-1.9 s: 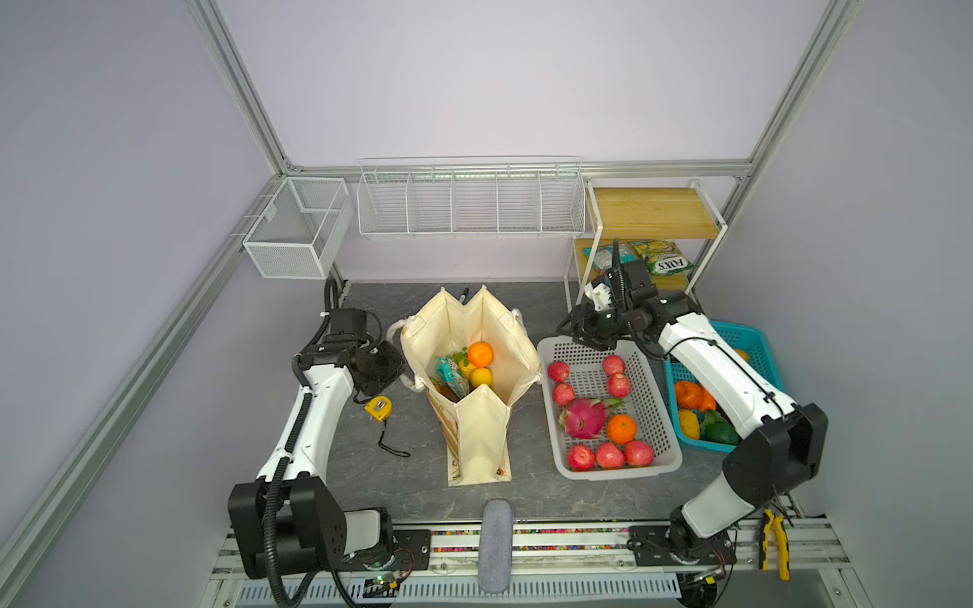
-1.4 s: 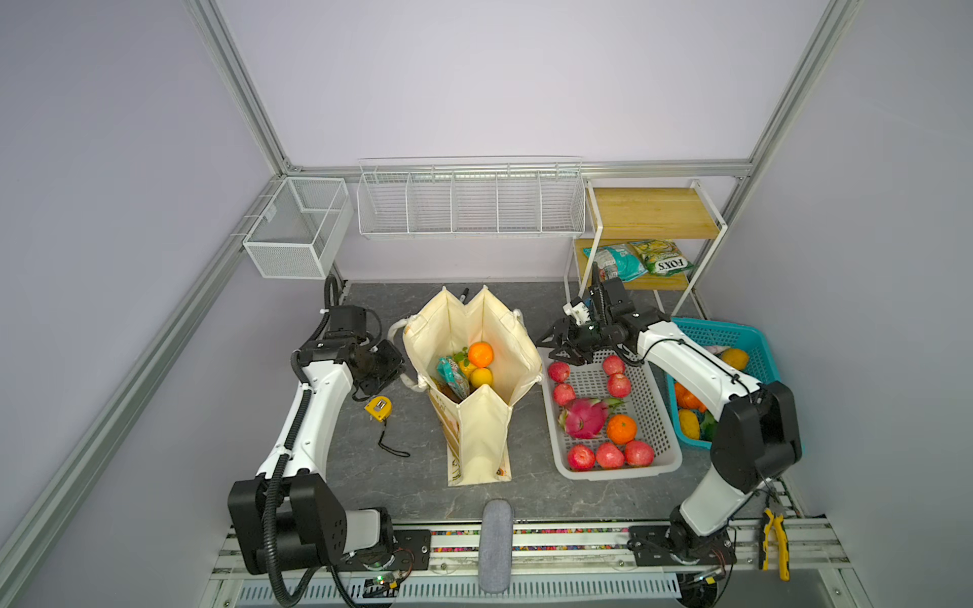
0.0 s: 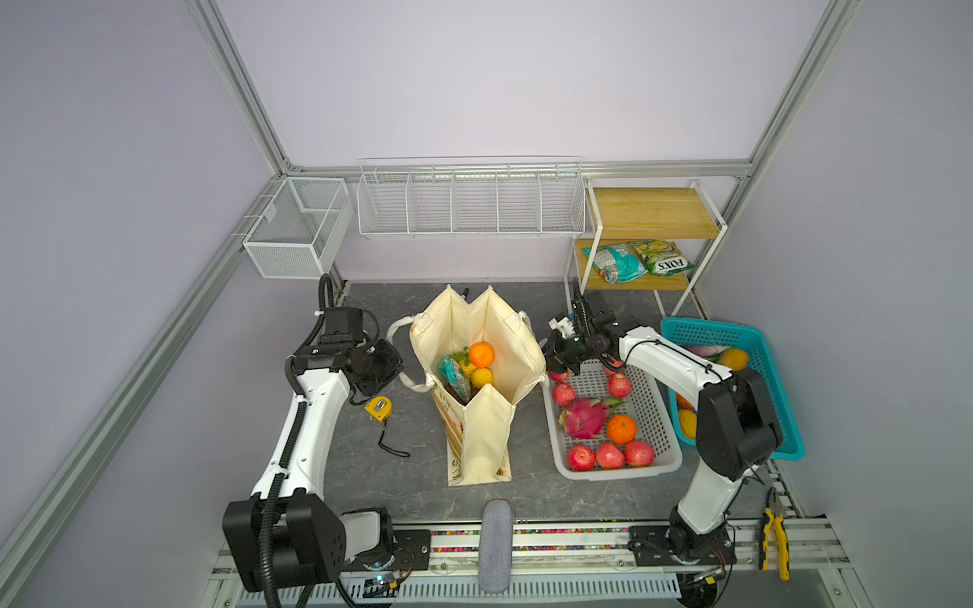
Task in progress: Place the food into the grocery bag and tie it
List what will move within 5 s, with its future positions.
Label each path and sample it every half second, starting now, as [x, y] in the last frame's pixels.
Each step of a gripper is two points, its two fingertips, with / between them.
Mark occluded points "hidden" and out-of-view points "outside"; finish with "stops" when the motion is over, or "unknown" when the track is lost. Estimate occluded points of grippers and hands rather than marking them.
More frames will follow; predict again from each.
robot's left gripper: [400, 370]/[401, 368] [391, 349]/[393, 347] [385, 320]/[386, 318] [400, 286]/[402, 284] [438, 270]/[439, 269] [460, 261]/[461, 260] [469, 265]/[470, 264] [476, 279]/[478, 278] [461, 287]/[481, 270] [428, 275]/[442, 260] [444, 273]/[454, 259]
robot's right gripper: [530, 364]/[532, 366] [556, 344]/[558, 345] [559, 323]/[560, 324] [542, 293]/[543, 294] [495, 300]/[496, 300] [475, 311]/[476, 311] [461, 305]/[462, 305] [451, 285]/[452, 285] stops

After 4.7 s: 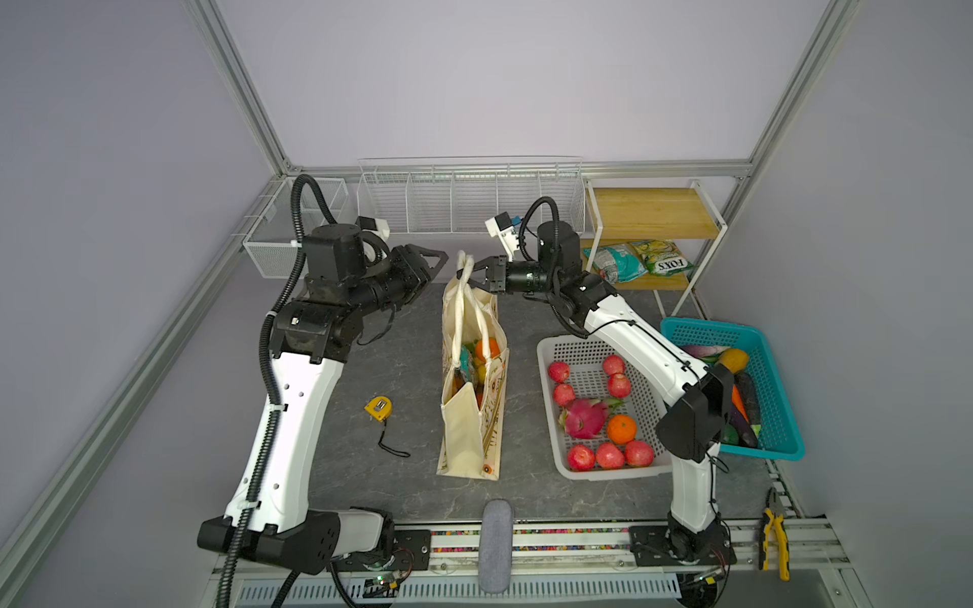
robot's left gripper: [436, 270]/[446, 257] [444, 273]/[455, 260] [448, 282]/[458, 270] [450, 285]/[458, 277] [457, 285]/[459, 283] [466, 284]/[467, 282] [475, 274]/[477, 272] [485, 268]/[486, 266] [489, 272]/[490, 270] [495, 282]/[496, 280] [498, 293]/[499, 292]
robot's right gripper: [457, 275]/[458, 275] [451, 283]/[451, 283] [445, 296]/[446, 296] [443, 301]/[444, 300] [445, 305]/[449, 304] [475, 300]/[484, 295] [498, 311]/[500, 310] [492, 313]/[493, 313] [479, 321]/[479, 319] [478, 323]/[479, 320] [490, 322]/[491, 319]

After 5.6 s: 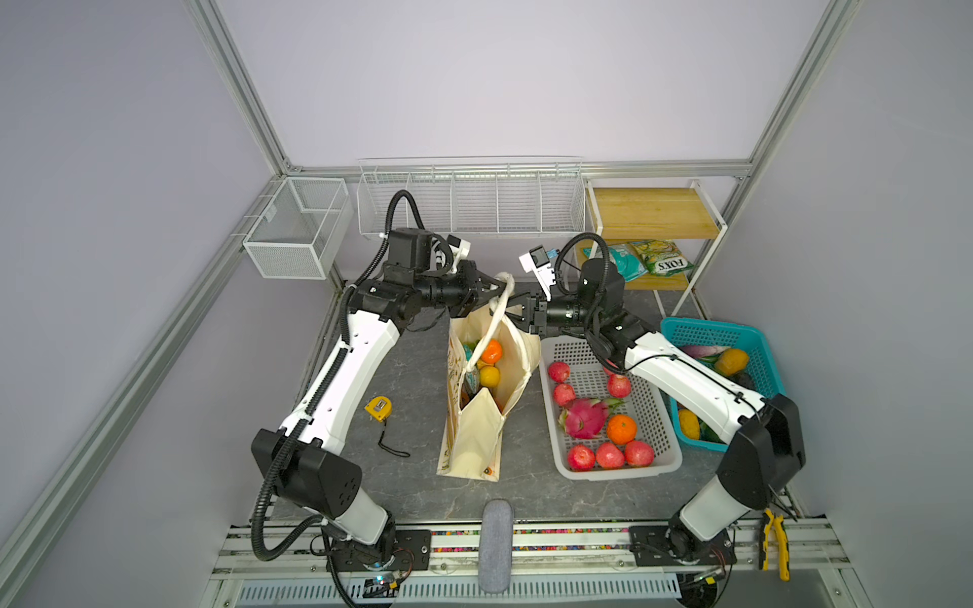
cream tote bag: [486, 380] [486, 380] [486, 383] [481, 385] [474, 387] stops
robot's left gripper: [506, 292]/[507, 290] [513, 290]/[514, 288] [526, 290]/[526, 288] [527, 285]/[527, 284] [525, 289]/[526, 287] [520, 290]/[521, 288] [510, 294]/[511, 293] [507, 285]/[508, 284] [495, 292]/[496, 291] [485, 297]/[485, 296] [487, 285]/[488, 283]
robot's right gripper: [488, 311]/[489, 309] [486, 315]/[487, 312] [491, 329]/[493, 324] [499, 336]/[501, 325] [489, 328]/[491, 314] [483, 315]/[487, 304] [480, 314]/[485, 308] [477, 310]/[476, 302] [472, 326]/[470, 318] [472, 326]/[469, 318] [471, 317]/[466, 309]

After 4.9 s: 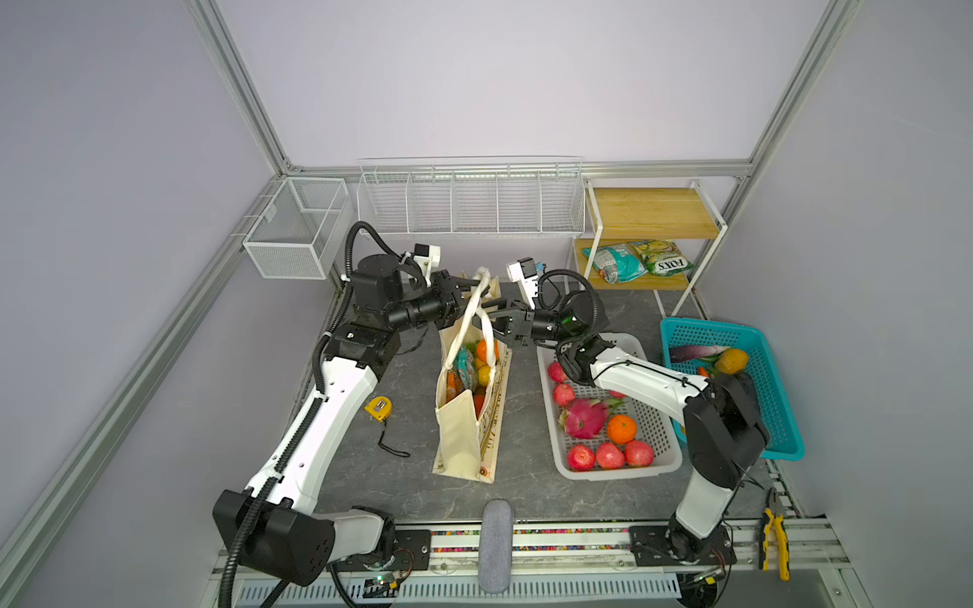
robot's left gripper: [486, 289]/[487, 287] [487, 283]/[488, 282] [488, 284]/[488, 283] [485, 287]/[486, 285] [481, 290]/[482, 289] [463, 296]/[464, 294] [440, 308]/[441, 306] [424, 321]/[425, 320] stops
robot's right gripper: [473, 320]/[468, 312] [468, 315]/[464, 310] [465, 322]/[459, 313] [454, 321]/[452, 316] [461, 329]/[461, 328] [483, 340]/[484, 339] [506, 338]/[508, 336] [522, 330]/[525, 328] [509, 338]/[517, 326] [497, 336]/[509, 311] [484, 340]/[487, 323]

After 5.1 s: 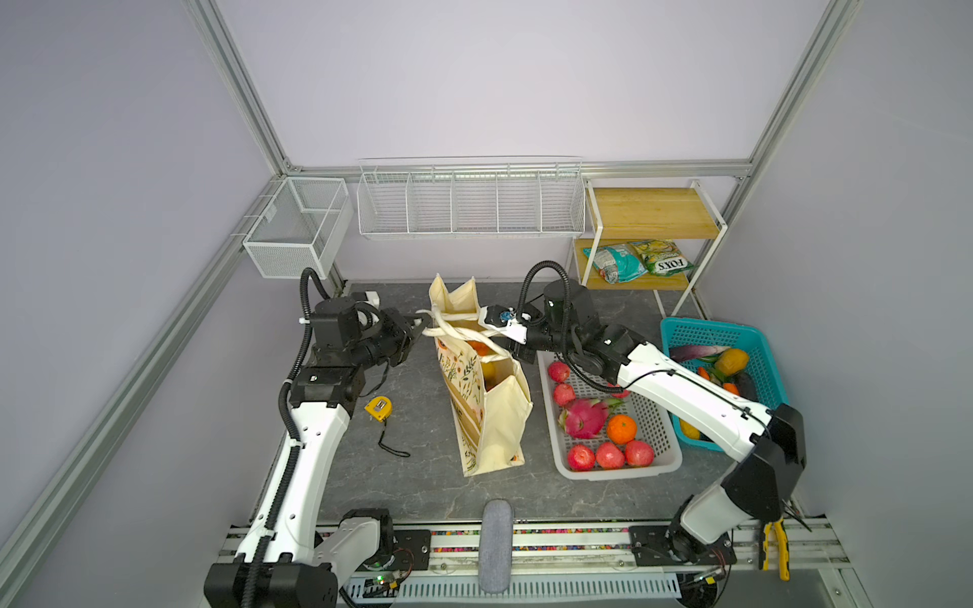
robot's left gripper: [428, 320]/[429, 319] [427, 322]/[428, 320] [417, 336]/[418, 334] [421, 338]/[421, 337] [423, 318]/[424, 316] [409, 330]/[410, 328] [403, 333]/[404, 331] [405, 331]/[406, 329] [412, 330]/[413, 328] [427, 337]/[433, 329] [441, 337]/[443, 333]
robot's right gripper: [483, 339]/[486, 324] [486, 331]/[486, 328] [505, 325]/[506, 323] [520, 328]/[522, 327] [524, 319]/[526, 317] [550, 323]/[552, 323] [556, 329]/[558, 328] [562, 328]/[564, 328] [560, 321]/[562, 320] stops

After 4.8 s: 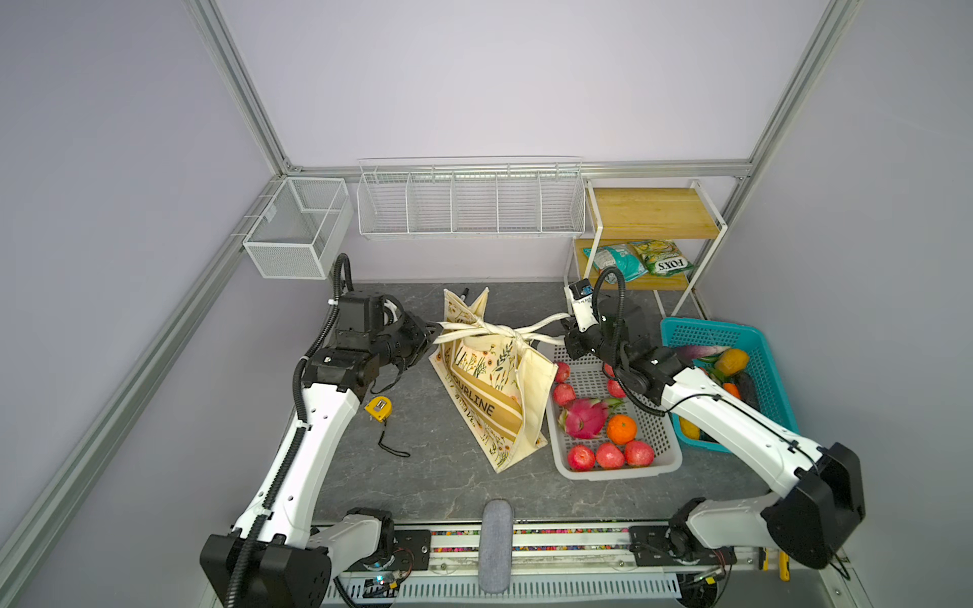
robot's left gripper: [438, 334]/[442, 329] [447, 352]/[456, 342] [443, 334]/[444, 332] [408, 334]/[409, 331] [411, 336]/[412, 333] [408, 330]/[409, 327] [402, 334]/[414, 312] [396, 339]/[416, 303] [358, 334]/[390, 299] [283, 318]/[324, 281] [301, 357]/[340, 328]
robot's right gripper: [561, 320]/[563, 319] [557, 321]/[559, 320] [557, 321]/[559, 320] [542, 331]/[544, 329] [546, 337]/[549, 335] [544, 336]/[550, 331] [548, 335]/[561, 326] [541, 340]/[563, 322] [547, 333]/[576, 308] [609, 307]/[646, 301] [659, 344]/[696, 353]

